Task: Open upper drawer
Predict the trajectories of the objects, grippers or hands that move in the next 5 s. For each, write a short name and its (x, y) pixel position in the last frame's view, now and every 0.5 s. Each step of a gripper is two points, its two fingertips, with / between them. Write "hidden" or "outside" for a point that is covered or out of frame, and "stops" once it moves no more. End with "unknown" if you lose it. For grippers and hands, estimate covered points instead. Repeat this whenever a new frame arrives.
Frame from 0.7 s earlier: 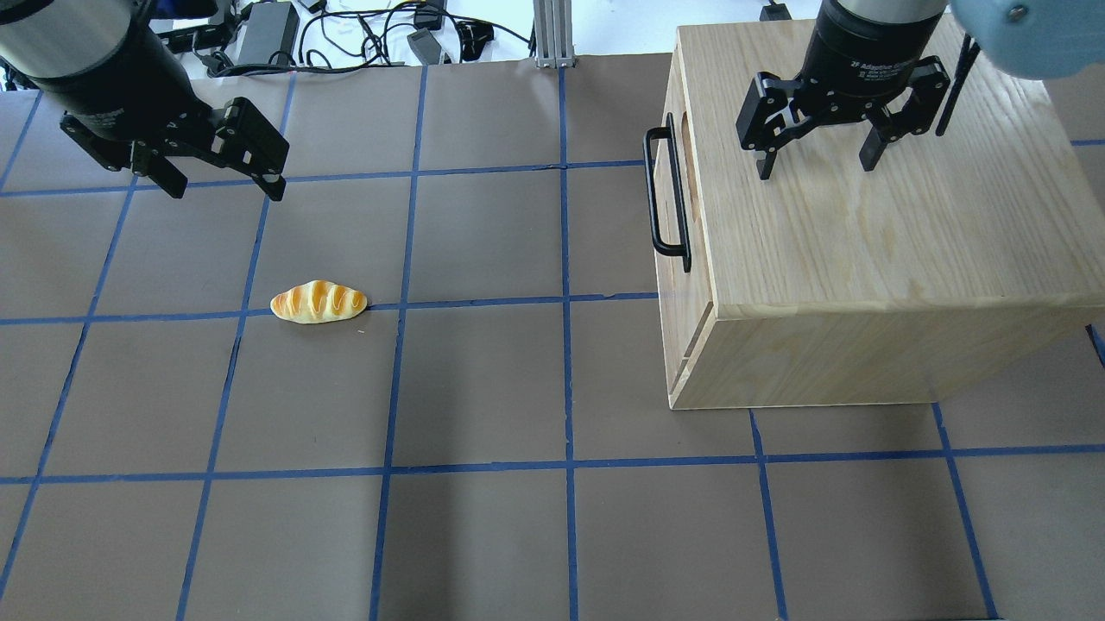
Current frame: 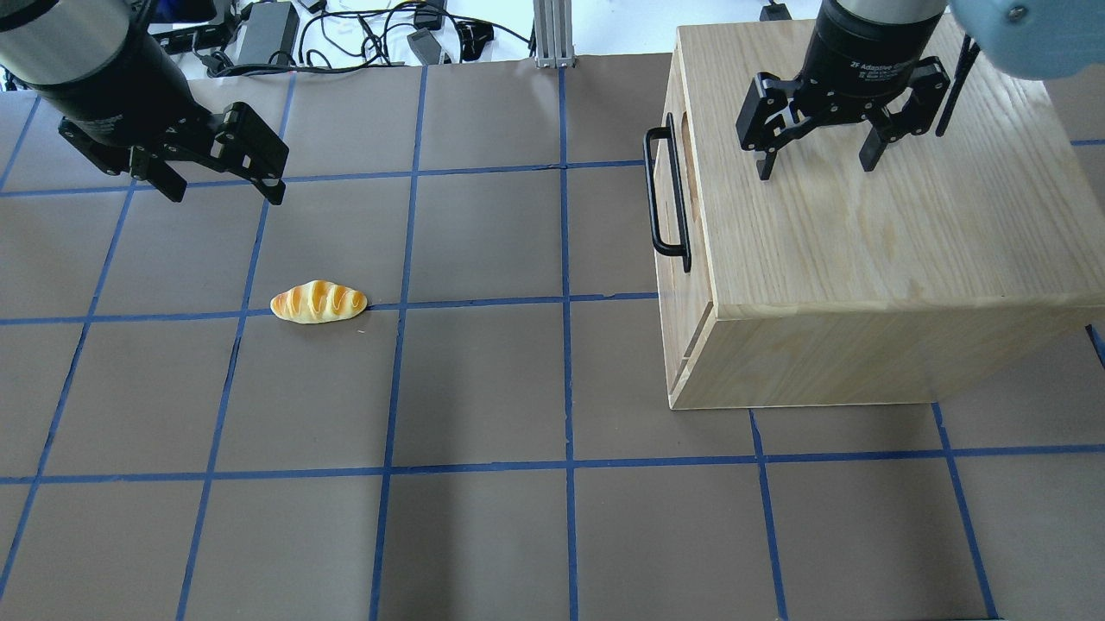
robot's left gripper: (188, 193)/(279, 196) (184, 189)/(274, 191) (191, 181)/(279, 182) (259, 155)/(343, 151) (386, 148)/(466, 136) (486, 159)/(562, 139) (551, 198)/(624, 169) (573, 214)/(646, 182) (583, 223)/(655, 192) (586, 230)/(658, 200) (571, 230)/(642, 203)

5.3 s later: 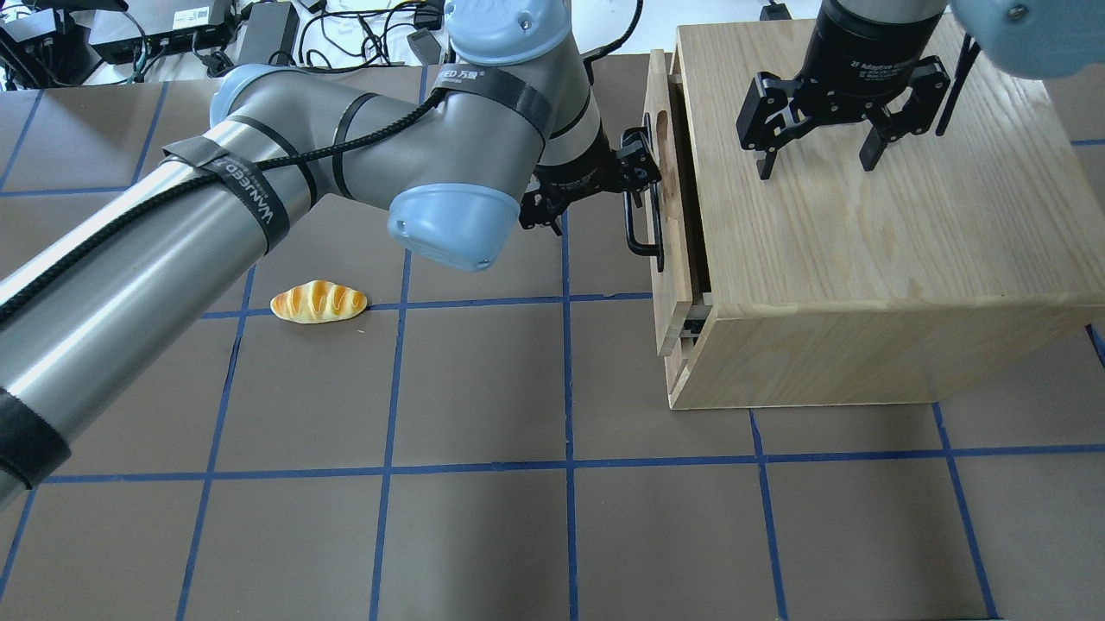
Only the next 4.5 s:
wooden drawer with black handle: (818, 193) (800, 195) (778, 195) (751, 195) (726, 196) (702, 196) (691, 197) stops
robot's left gripper: (562, 227)/(633, 202) (541, 229)/(613, 205) (519, 227)/(590, 202) (479, 221)/(550, 195) (456, 222)/(526, 196) (447, 226)/(518, 201) (435, 226)/(507, 202) (433, 228)/(507, 203) (409, 210)/(489, 182) (334, 175)/(420, 156)

